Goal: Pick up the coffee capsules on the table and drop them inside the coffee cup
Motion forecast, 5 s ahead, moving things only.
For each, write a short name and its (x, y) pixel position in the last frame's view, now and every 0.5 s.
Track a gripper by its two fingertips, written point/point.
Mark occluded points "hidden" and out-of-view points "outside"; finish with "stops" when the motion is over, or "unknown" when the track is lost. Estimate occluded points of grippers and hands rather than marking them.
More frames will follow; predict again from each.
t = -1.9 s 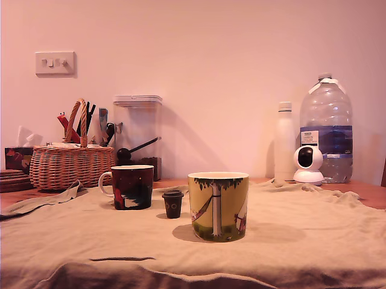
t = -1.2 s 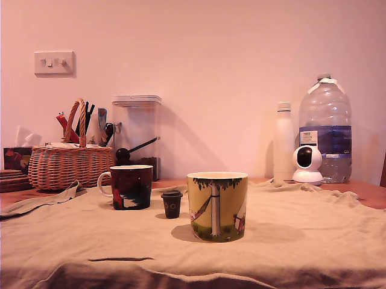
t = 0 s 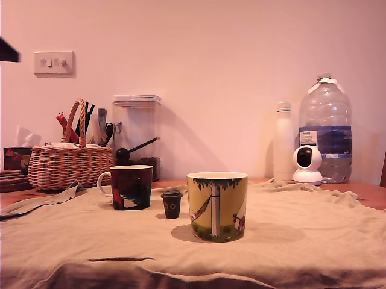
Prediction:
gripper: outside/(25, 63) (50, 103)/(74, 93) (81, 136)/(102, 130) (91, 184)/(112, 181) (92, 192)/(113, 189) (108, 191)/(129, 188) (126, 191)/(146, 190) (140, 198)/(159, 197) (148, 200)/(168, 200) (167, 206)/(186, 206) (165, 211)/(184, 211)

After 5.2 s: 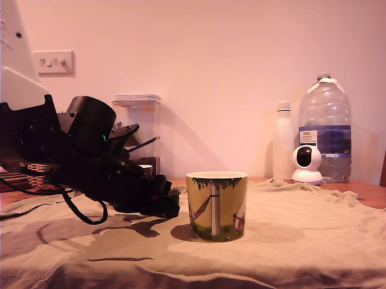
black coffee capsule: (171, 204) (171, 204) (171, 165) (157, 157) (152, 153) (171, 144) (195, 124) (213, 128) (220, 150) (217, 152) hidden
gripper: (167, 210)/(178, 210) (169, 211)/(177, 211) (170, 170)/(178, 170) (154, 165)/(162, 164) (148, 166)/(156, 164) (171, 155)/(179, 152) (195, 129)/(204, 126) (211, 144)/(220, 141) (213, 161)/(222, 159) (211, 162)/(222, 160) (207, 165)/(224, 162)

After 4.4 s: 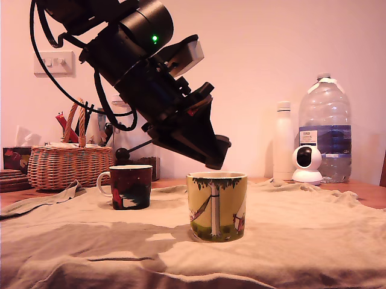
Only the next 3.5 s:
gripper: (212, 162)/(222, 160) (207, 165)/(225, 162) (213, 145)/(214, 145) (190, 70)/(190, 70) (141, 79)/(141, 79) (89, 103)/(89, 103) (18, 120)/(18, 120) outside

